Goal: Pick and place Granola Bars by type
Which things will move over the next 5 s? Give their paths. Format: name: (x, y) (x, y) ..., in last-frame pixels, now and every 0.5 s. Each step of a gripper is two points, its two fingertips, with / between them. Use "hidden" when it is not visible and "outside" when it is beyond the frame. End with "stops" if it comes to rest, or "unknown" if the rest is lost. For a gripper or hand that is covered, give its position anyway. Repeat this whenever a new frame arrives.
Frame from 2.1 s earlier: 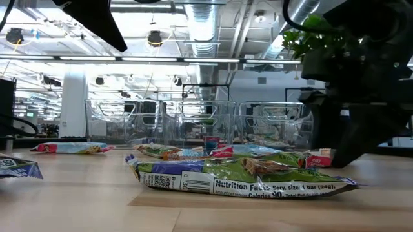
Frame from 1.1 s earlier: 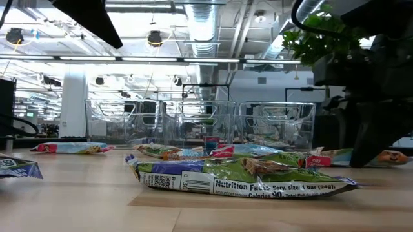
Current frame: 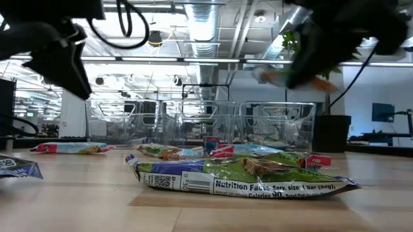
blue granola bar with orange ends: (296, 80) (260, 77) (267, 92) (265, 110) (263, 127) (261, 137) stops
green and purple granola bar: (10, 167) (10, 167) (10, 167) (10, 167) (10, 167) (10, 167) (10, 167) (10, 167) (10, 167) (12, 161) (19, 145)
robot's left gripper: (90, 93)/(87, 98) (72, 104)/(67, 109) (65, 105)/(60, 109) (67, 104)/(62, 108) (48, 109)/(32, 109) (43, 101)/(19, 95) outside outside outside outside outside
robot's right gripper: (285, 87)/(282, 85) (254, 82)/(257, 81) (264, 97)/(267, 96) (261, 107)/(268, 105) (235, 91)/(243, 87) (234, 85)/(238, 80) (235, 80)/(238, 75) stops

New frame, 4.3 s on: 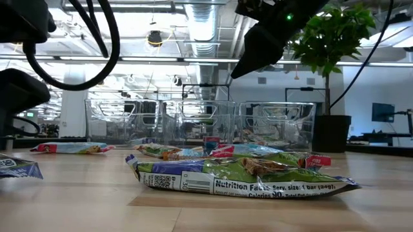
green and purple granola bar: (10, 167) (16, 151) (23, 136) (29, 121) (99, 65) (127, 69) (136, 89) (138, 105) (137, 124) (135, 135) (134, 137)
robot's left gripper: outside outside outside (38, 126)/(22, 132) (109, 53)/(110, 57) (136, 69)/(137, 73) (138, 91)/(140, 94) (139, 107)/(142, 110) (135, 120)/(138, 123) (139, 109)/(143, 116) (141, 88)/(142, 92)
robot's right gripper: (232, 77)/(236, 73) (233, 79)/(237, 75) (232, 80)/(236, 76) (233, 80)/(236, 77) (234, 81)/(238, 78) (234, 81)/(238, 78) (234, 81)/(238, 78) (239, 85)/(242, 82) (239, 86)/(243, 82) (239, 86)/(243, 82) (241, 89)/(243, 87)

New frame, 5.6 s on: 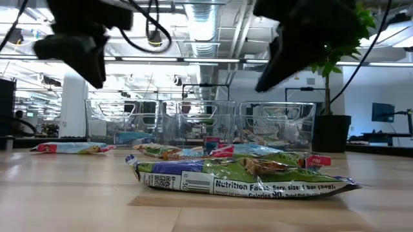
blue granola bar with pink ends: (250, 151) (250, 151) (252, 151) (257, 151) (262, 151) (267, 151) (268, 150) (270, 148) (277, 148) (276, 148) (281, 143)
robot's left gripper: (103, 80)/(99, 87) (91, 64)/(87, 71) (76, 77)/(72, 83) (76, 77)/(72, 82) (79, 73)/(76, 79) stops
robot's right gripper: (259, 90)/(255, 91) (240, 138)/(244, 133) (238, 141)/(247, 139) (236, 145)/(246, 143) (246, 167)/(254, 161) (276, 177)/(273, 168) (274, 176)/(272, 172) (271, 170)/(269, 166) (271, 164)/(270, 160) (269, 161)/(268, 157) (274, 153)/(272, 149)

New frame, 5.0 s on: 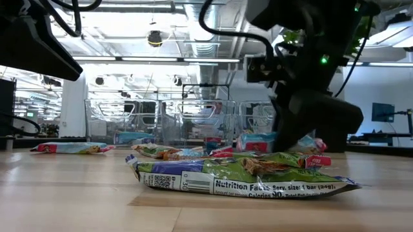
blue granola bar with pink ends: (281, 143) (243, 95) (210, 75) (199, 77) (201, 94) (201, 134) (201, 142) stops
robot's left gripper: (81, 72)/(78, 77) (81, 72)/(78, 77) (81, 72)/(77, 77) (81, 72)/(77, 77) (85, 67)/(82, 72) (85, 67)/(82, 72) (84, 67)/(81, 73) (97, 71)/(95, 76) (101, 75)/(98, 82) (116, 73)/(116, 79) (107, 94)/(102, 101)
robot's right gripper: (274, 153)/(272, 149) (240, 109)/(240, 107) (196, 64)/(199, 64) (194, 87)/(198, 88) (197, 89)/(201, 89) (193, 87)/(203, 90) (185, 80)/(191, 80) (250, 83)/(243, 83) (301, 86)/(292, 75) (287, 99)/(284, 88) (252, 86)/(260, 86)

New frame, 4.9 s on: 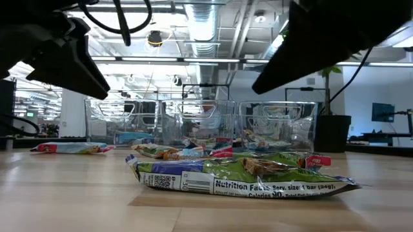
green and purple granola bar: (240, 178) (240, 178) (240, 178) (245, 178) (250, 178) (254, 178) (249, 173) (247, 173) (253, 177) (267, 166) (202, 103)
robot's left gripper: (108, 90)/(106, 96) (118, 87)/(102, 92) (139, 27)/(109, 15) (179, 62)/(141, 51) (248, 129)/(214, 128) (268, 165)/(244, 180) (268, 142)/(261, 159) (251, 176)/(243, 193) (250, 177)/(245, 189) (264, 164)/(260, 175) (213, 112)/(203, 118)
robot's right gripper: (256, 90)/(262, 87) (251, 80)/(259, 82) (281, 83)/(287, 87) (291, 79)/(295, 85) (292, 79)/(295, 85) (299, 77)/(300, 83) (301, 76)/(302, 83) stops

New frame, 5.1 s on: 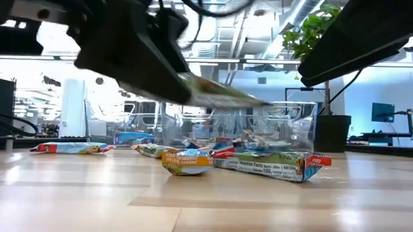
green and purple granola bar: (189, 90) (140, 43) (129, 43) (132, 60) (134, 77) (135, 95) (132, 114) (128, 133) (128, 137) stops
robot's left gripper: (200, 95)/(191, 100) (146, 45)/(146, 51) (125, 40)/(129, 46) (127, 62)/(131, 67) (141, 83)/(145, 87) (133, 100)/(136, 104) (136, 105)/(140, 110) (139, 105)/(142, 110) (144, 81)/(143, 81) (125, 48)/(118, 45) (112, 32)/(103, 27)
robot's right gripper: (302, 74)/(304, 83) (302, 74)/(303, 83) (296, 73)/(299, 82) (294, 73)/(297, 83) (294, 73)/(298, 83) (294, 72)/(298, 82) (292, 72)/(296, 82) (285, 73)/(292, 84) (236, 98)/(255, 107) (233, 152)/(251, 151) (233, 151)/(250, 149)

